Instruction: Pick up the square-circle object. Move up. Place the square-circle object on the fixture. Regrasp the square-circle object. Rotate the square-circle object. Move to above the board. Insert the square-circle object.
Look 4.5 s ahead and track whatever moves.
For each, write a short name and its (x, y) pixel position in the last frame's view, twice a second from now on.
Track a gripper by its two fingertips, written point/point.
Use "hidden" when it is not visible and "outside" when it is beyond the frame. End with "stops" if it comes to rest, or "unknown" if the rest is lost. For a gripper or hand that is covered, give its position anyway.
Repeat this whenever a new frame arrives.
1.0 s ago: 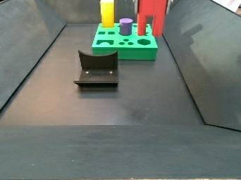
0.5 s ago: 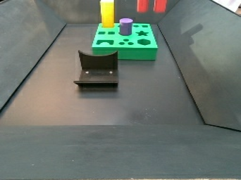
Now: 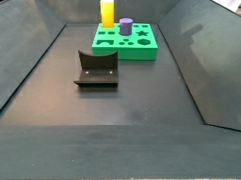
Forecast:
red two-pronged square-circle block: hidden hidden hidden hidden (141, 2) (141, 7) (141, 12) (142, 13) (142, 14) (137, 20)
gripper: outside outside outside outside outside (136, 4)/(145, 4) (136, 13)/(144, 13) (137, 13)/(146, 13) (136, 14)/(145, 14) (132, 22)/(140, 22)

